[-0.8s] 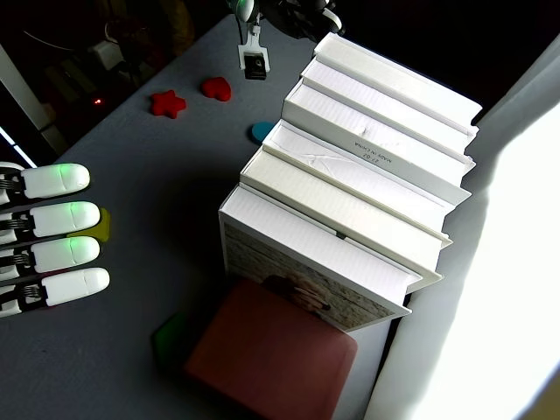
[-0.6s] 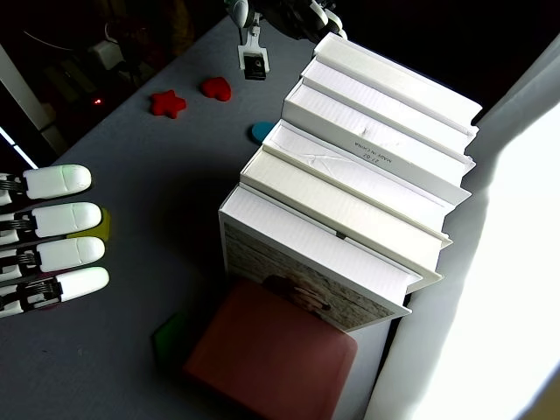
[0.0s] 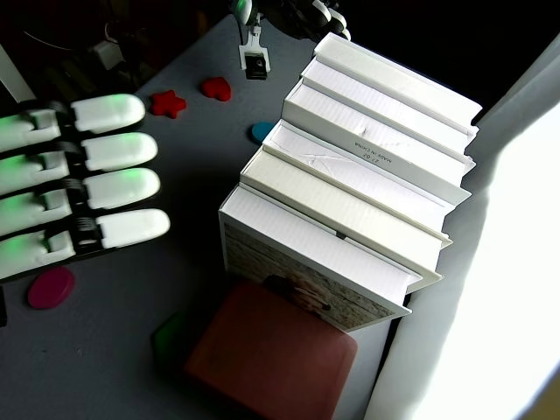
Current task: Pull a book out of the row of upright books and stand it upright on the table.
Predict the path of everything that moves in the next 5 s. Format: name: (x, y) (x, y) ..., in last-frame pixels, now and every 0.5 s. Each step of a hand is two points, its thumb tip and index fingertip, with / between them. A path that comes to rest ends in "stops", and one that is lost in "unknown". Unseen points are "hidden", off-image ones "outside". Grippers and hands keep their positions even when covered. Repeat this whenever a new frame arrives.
white book with creased page edge: (338, 203) (338, 203) (338, 203) (312, 184) (284, 171) (256, 158) (250, 156) (250, 156) (240, 150) (209, 135) (159, 117)
book with portrait photo cover: (308, 267) (308, 267) (308, 267) (308, 267) (305, 270) (302, 274) (302, 275) (302, 275) (302, 275) (301, 276) (298, 270)
left robot hand: (17, 254)/(168, 221) (112, 236)/(258, 207) (206, 219)/(348, 192) (175, 157)/(318, 117) (121, 148)/(258, 93) (68, 138)/(198, 70) (105, 119)/(180, 33) (134, 128)/(216, 14) (136, 140)/(216, 46) (120, 124)/(164, 62) (74, 83)/(102, 27)

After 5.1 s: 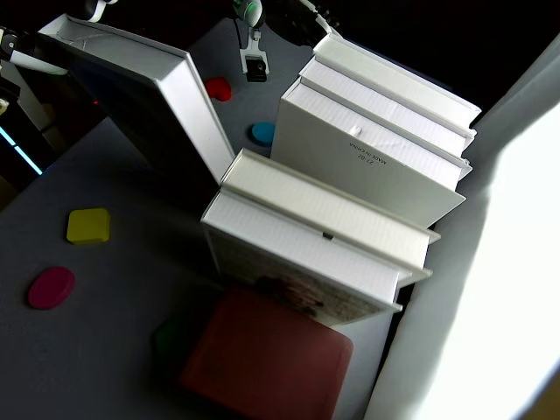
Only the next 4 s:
white book with creased page edge: (149, 114) (142, 101) (183, 105) (209, 103) (209, 107) (155, 145) (136, 196) stops
book with portrait photo cover: (297, 267) (301, 261) (304, 256) (302, 258) (293, 279) (291, 284) stops
cream book: (315, 237) (318, 230) (321, 225) (320, 227) (310, 251) (307, 256) stops
white book marked Made in China: (356, 176) (356, 176) (356, 176) (369, 184) (373, 187) stops
left robot hand: (66, 72)/(91, 19) (61, 64)/(83, 14) (114, 72)/(145, 30) (143, 61)/(181, 26) (150, 61)/(181, 15) (116, 50)/(162, 3) (86, 94)/(153, 41) (29, 270)/(162, 226) (0, 350)/(25, 325)
right robot hand: (254, 27)/(339, 40) (251, 25)/(335, 39) (247, 31)/(334, 39) (251, 37)/(329, 38) (257, 53)/(323, 41) (258, 56)/(323, 41) (252, 44)/(329, 43) (250, 23)/(347, 39) (248, 13)/(342, 30)

